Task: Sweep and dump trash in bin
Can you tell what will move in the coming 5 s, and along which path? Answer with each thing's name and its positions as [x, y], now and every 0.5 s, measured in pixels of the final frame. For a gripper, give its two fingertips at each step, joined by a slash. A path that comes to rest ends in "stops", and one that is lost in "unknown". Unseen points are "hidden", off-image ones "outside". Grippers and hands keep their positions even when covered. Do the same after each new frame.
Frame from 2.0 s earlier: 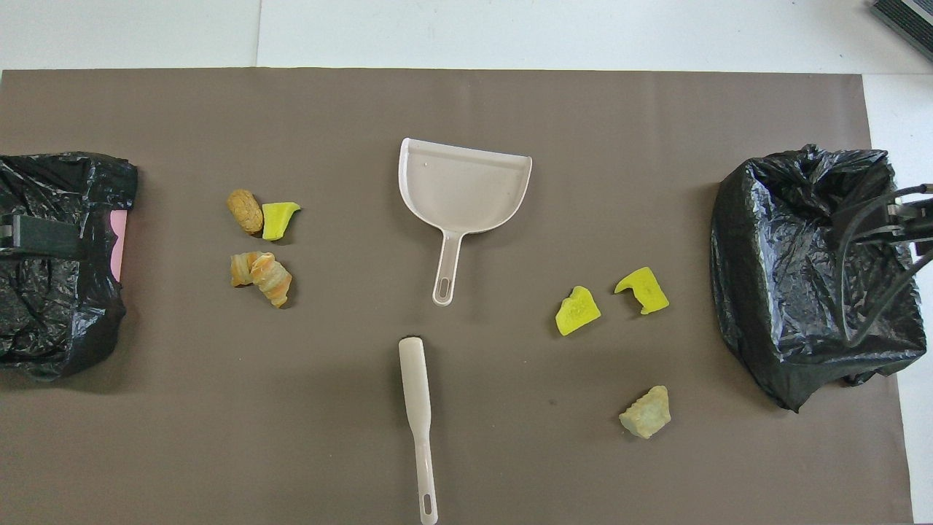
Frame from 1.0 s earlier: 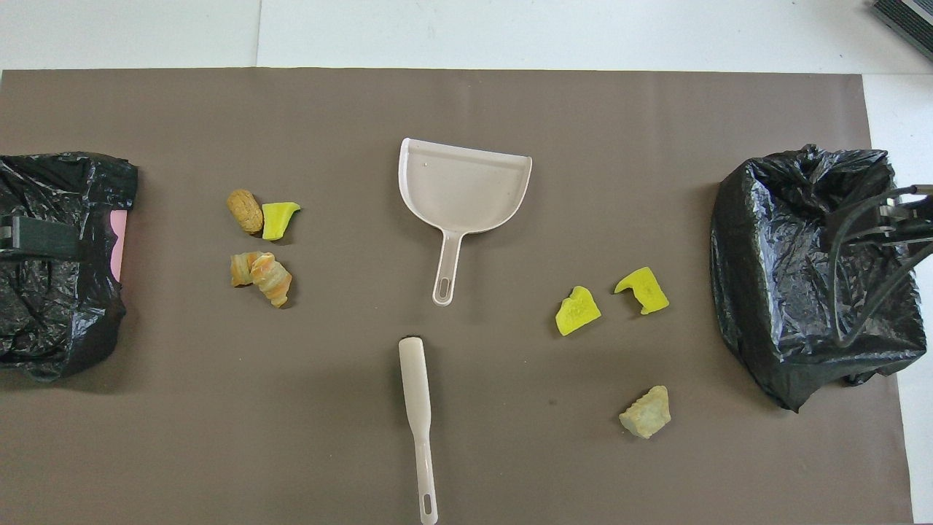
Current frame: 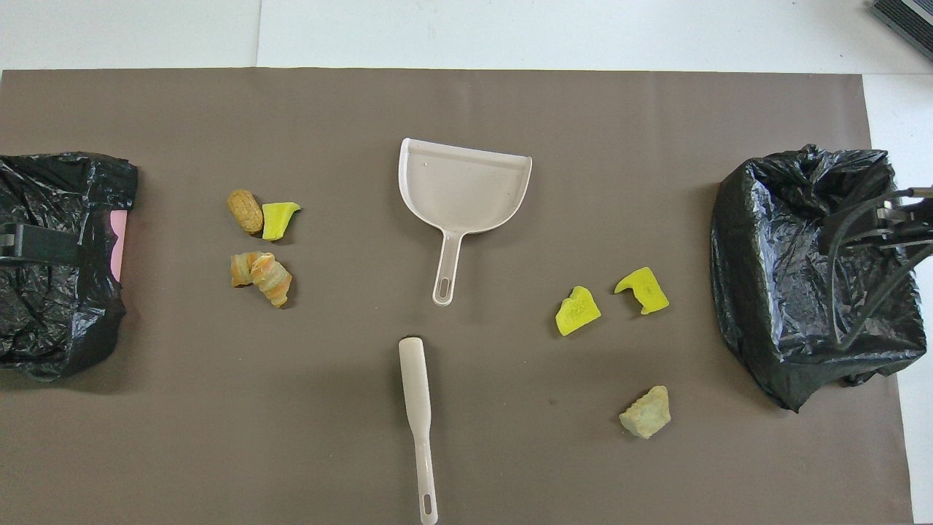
beige dustpan: [464, 204] [464, 204] [464, 204] [464, 204] [464, 204] [464, 204] [464, 204] [464, 204] [471, 202] [456, 198] [438, 212]
beige hand brush: [418, 427] [418, 427] [418, 427] [418, 427] [418, 427] [418, 427] [418, 427] [415, 426] [370, 414] [264, 353] [165, 283]
robot's left gripper: [74, 255]/outside [94, 259]/[3, 258] [266, 322]/[187, 328] [376, 403]/[308, 408] [438, 447]/[379, 454] [454, 468]/[398, 474] [450, 467]/[398, 473] [431, 468]/[415, 470] [387, 456]/[371, 458] [280, 400]/[262, 403] [167, 325]/[149, 329]
robot's right gripper: [908, 249]/[825, 245] [907, 250]/[824, 246] [901, 256]/[819, 253] [826, 247]/[749, 251] [696, 222]/[629, 225] [583, 228]/[526, 218] [508, 252]/[455, 237] [479, 264]/[430, 250] [462, 259]/[444, 254] [464, 247]/[444, 246] [493, 259]/[476, 271]

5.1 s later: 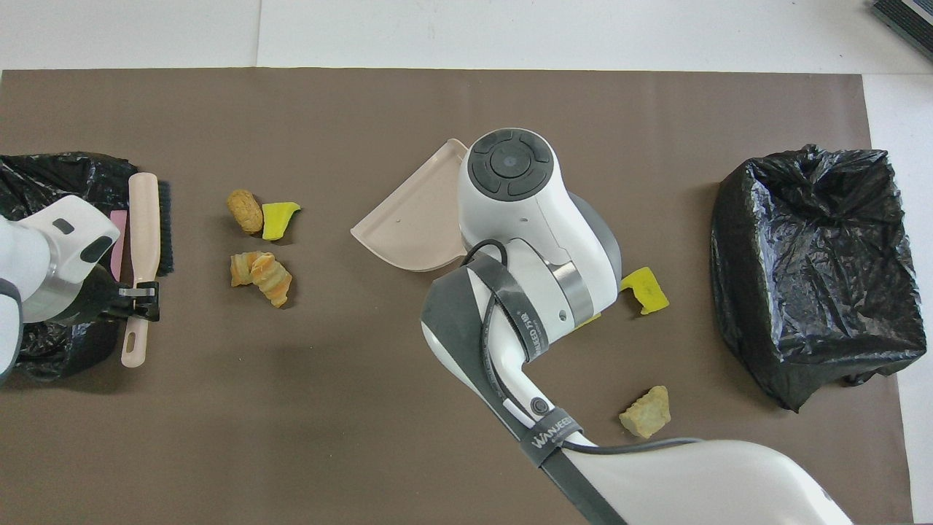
beige dustpan: [434, 217] [461, 266] [469, 291] [467, 292] [465, 292] [465, 292] [466, 294] [470, 306] [471, 314] [475, 299] [500, 269]
beige hand brush: [144, 267] [171, 258] [200, 262] [266, 265] [354, 292] [388, 297] [304, 345] [333, 387] [388, 379] [413, 356] [408, 336]
brown bread nugget: [245, 210] [245, 210] [245, 210] [298, 216] [388, 245] [444, 282] [440, 296] [444, 311] [453, 318] [474, 297] [500, 266]
yellow sponge wedge: [280, 220] [280, 220] [280, 220] [327, 225] [422, 288] [444, 321] [447, 329] [455, 340] [462, 344] [477, 328] [501, 300]
orange striped bread piece: [271, 280] [271, 280] [271, 280] [299, 281] [374, 312] [382, 337] [378, 342] [385, 341] [410, 333] [444, 315] [465, 304]
pale pastry piece: [248, 268] [248, 268] [248, 268] [287, 276] [368, 314] [403, 329] [404, 330] [411, 340] [426, 346] [438, 326] [436, 289]
robot's left gripper: [153, 313]/[135, 316] [176, 298]/[159, 299] [207, 303]/[192, 304] [270, 303]/[256, 303] [358, 332]/[344, 330] [395, 338]/[381, 339] [309, 369]/[293, 375] [361, 437]/[346, 442] [402, 415]/[387, 418] [432, 400]/[417, 402] [429, 377]/[414, 380]
robot's right gripper: [499, 260]/[484, 273] [532, 269]/[526, 288] [535, 280]/[534, 299] [531, 281]/[530, 299] [529, 282]/[529, 301] [530, 283]/[529, 302] [530, 284]/[530, 302] [535, 287]/[538, 306] [536, 288]/[540, 307] [537, 280]/[538, 299] [570, 257]/[569, 277]

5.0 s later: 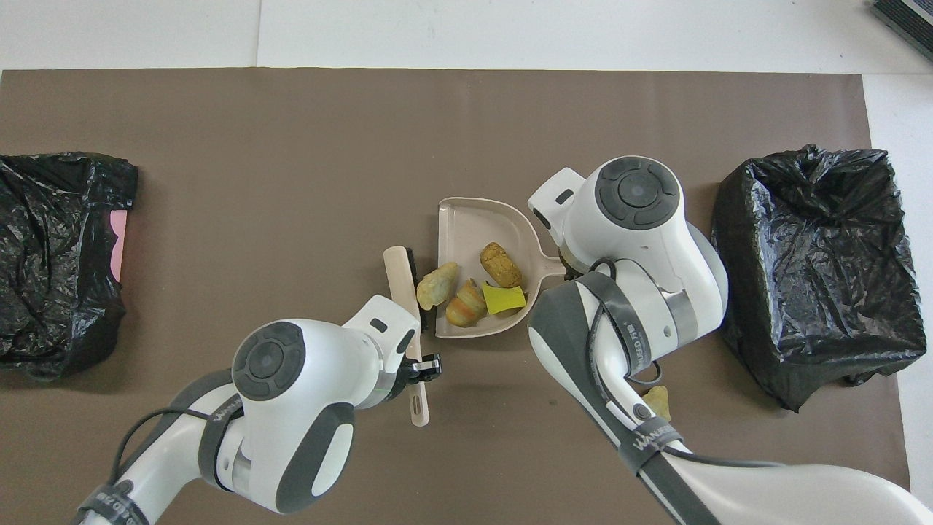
beige dustpan: [501, 267] [505, 262] [508, 285] [520, 298] [488, 303] [495, 292] [501, 272] [511, 251] [547, 236] [606, 224] [715, 230]
beige hand brush: [408, 334] [344, 276] [332, 287] [374, 278] [396, 291] [432, 321] [443, 312] [411, 280] [405, 330] [438, 400] [461, 419]
brown bread nugget: [501, 264] [505, 260] [505, 278] [516, 293] [484, 298] [492, 288] [511, 272] [522, 253] [561, 237] [620, 222] [727, 224]
yellow sponge wedge: [503, 298] [508, 293] [511, 313] [519, 327] [486, 332] [495, 323] [500, 311] [506, 292] [547, 278] [609, 266] [721, 272]
orange striped bread piece: [466, 303] [468, 299] [472, 320] [485, 336] [448, 337] [460, 327] [466, 318] [467, 295] [506, 283] [566, 274] [676, 282]
pale pastry piece: [436, 286] [416, 260] [423, 258] [424, 259] [420, 261] [458, 282] [480, 277] [483, 253] [521, 238] [579, 225] [685, 229]
robot's left gripper: [426, 371]/[412, 375] [360, 318]/[343, 323] [349, 326]/[334, 331] [396, 318]/[381, 321] [408, 330]/[394, 332] [439, 362]/[425, 362] [453, 357]/[438, 358] [429, 314]/[413, 317] [403, 383]/[385, 387] [456, 444]/[440, 446] [479, 462]/[464, 465]
robot's right gripper: [571, 256]/[571, 276] [580, 251]/[579, 270] [583, 269]/[584, 289] [588, 279]/[589, 299] [550, 295]/[550, 314] [564, 284]/[563, 303] [569, 268]/[567, 287] [581, 254]/[578, 272] [615, 234]/[614, 254] [692, 215]/[692, 236] [804, 213]/[806, 234]

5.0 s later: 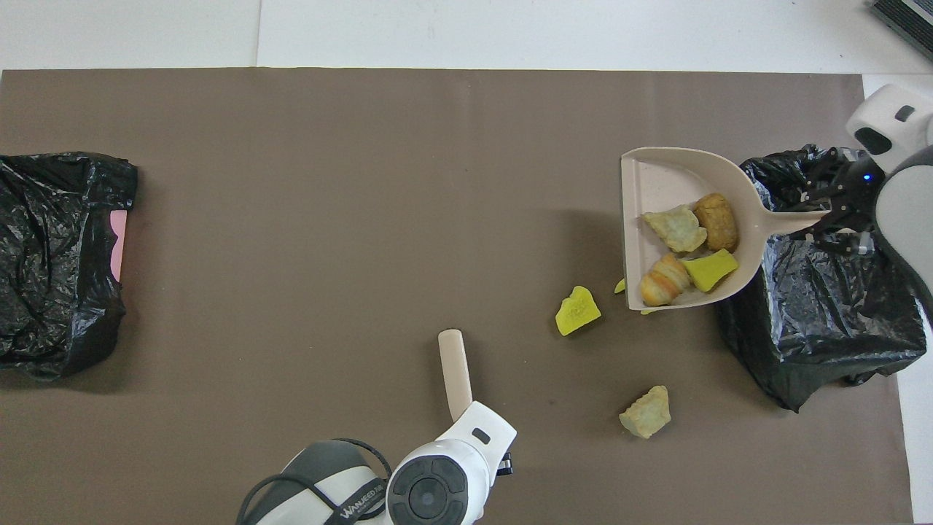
beige dustpan: [704, 227] [834, 252] [886, 273] [905, 275] [930, 270] [918, 258] [856, 229] [746, 187] [639, 178] [552, 185] [492, 198]
brown bread nugget: [716, 222] [842, 244] [881, 257] [817, 250] [810, 240] [811, 239] [811, 239] [811, 239] hidden [811, 239] [811, 239]
yellow sponge wedge: [710, 270] [842, 292] [901, 301] [888, 301] [890, 299] [879, 310] [879, 303] [878, 300] hidden [878, 300] [878, 300]
orange striped bread piece: [665, 280] [793, 303] [853, 319] [805, 306] [787, 309] stops
pale pastry piece: [675, 227] [797, 251] [841, 271] [825, 305] [818, 309] [818, 309] [818, 309] [818, 309] hidden [818, 309] [818, 309]
robot's left gripper: [479, 461]/[463, 464] [478, 459]/[463, 462] [477, 455]/[462, 457] [461, 397]/[409, 412] [366, 321]/[312, 340] [273, 296]/[218, 309] [166, 287]/[104, 294] [89, 273]/[9, 278] [98, 279]/[11, 280] [99, 284]/[11, 284] [97, 266]/[8, 266]
robot's right gripper: [794, 213]/[797, 234] outside outside outside outside outside outside [852, 203]/[844, 226] [710, 226]/[694, 239] [592, 241]/[573, 246] [498, 252]/[479, 253]

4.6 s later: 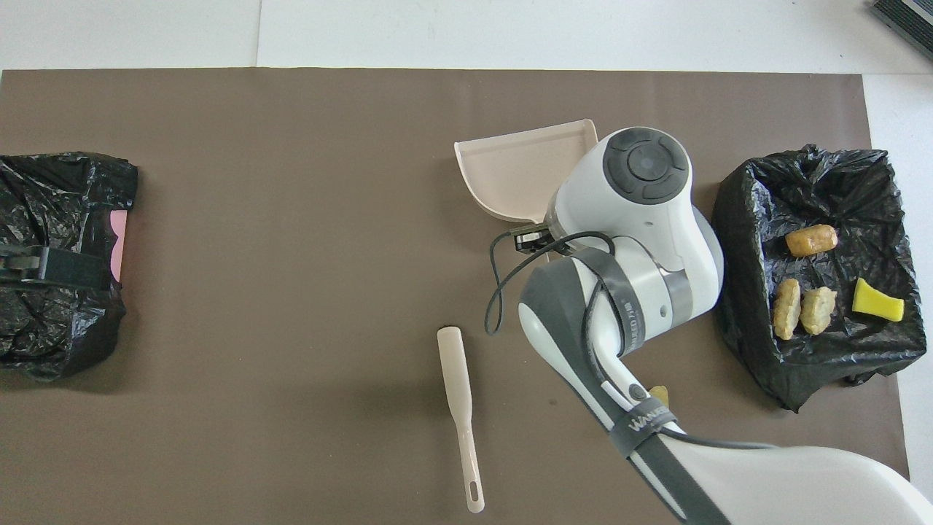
beige dustpan: [531, 187] [476, 203] stops
beige hand brush: [459, 417] [459, 417] [459, 417] [459, 417] [459, 417] [459, 417] [459, 417] [459, 417] [462, 417] [466, 418] [481, 419]
robot's left gripper: [100, 280]/[12, 280] [96, 266]/[7, 266] [92, 265]/[3, 266] [79, 264]/outside [84, 265]/outside [74, 264]/outside [80, 265]/outside [198, 204]/[120, 203] [355, 194]/[290, 191] [449, 204]/[390, 204] [483, 247]/[428, 244]
robot's right gripper: [564, 244]/[544, 247] [484, 252]/[465, 252] [502, 243]/[447, 241] [506, 312]/[443, 316] [501, 379]/[438, 381] [497, 423]/[439, 428] [495, 443]/[441, 451] [488, 447]/[454, 452] [479, 449]/[464, 451] stops

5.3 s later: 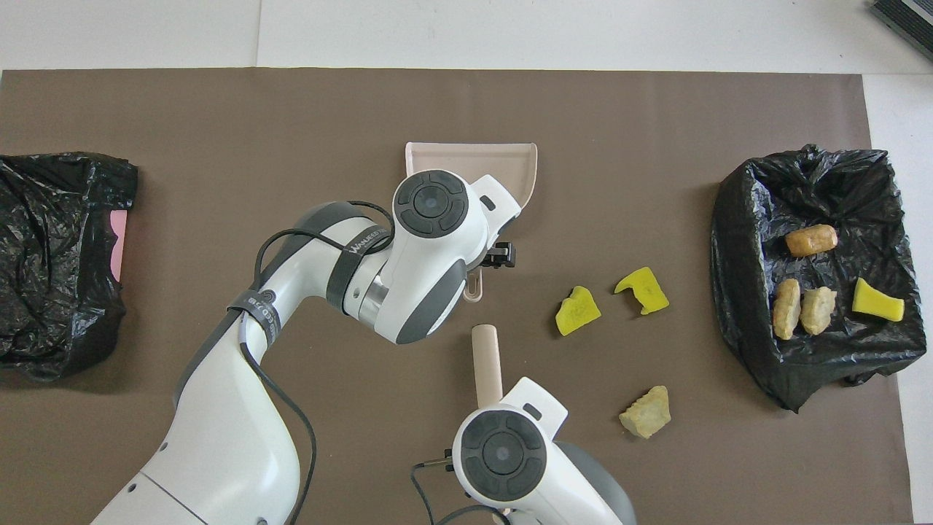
beige dustpan: [471, 204] [472, 204] [467, 193] [430, 187] [426, 239] [430, 280] [421, 294] stops
beige hand brush: [491, 419] [576, 420] [651, 424] [686, 443] [663, 446] [609, 397] [572, 351] [577, 341] [652, 349] [682, 360] [649, 362]
yellow sponge chunk: [577, 311] [577, 311] [577, 311] [577, 311] [577, 311] [577, 309] [557, 276] [532, 266] stops
curved yellow sponge scrap: [643, 290] [643, 290] [643, 290] [643, 290] [643, 290] [643, 290] hidden hidden [643, 290] [639, 288] [621, 279]
pale bread chunk: [646, 413] hidden hidden [646, 413] [635, 409] [582, 359] [550, 314] [528, 305] stops
robot's left gripper: [493, 260]/[440, 257] [482, 267]/[453, 265] [459, 259]/[441, 257] [371, 257]/[356, 245] [344, 282]/[338, 265] [348, 309]/[345, 291] [342, 323]/[338, 305] [340, 326]/[336, 308] [342, 329]/[337, 311] stops
robot's right gripper: [501, 453]/[485, 455] [585, 457]/[567, 457] [655, 453]/[636, 450] [687, 486]/[669, 481] [663, 492]/[647, 486] [602, 431]/[587, 425] [569, 376]/[554, 370] [549, 367]/[534, 362] [642, 368]/[626, 362] [695, 395]/[679, 392] [653, 388]/[637, 387]

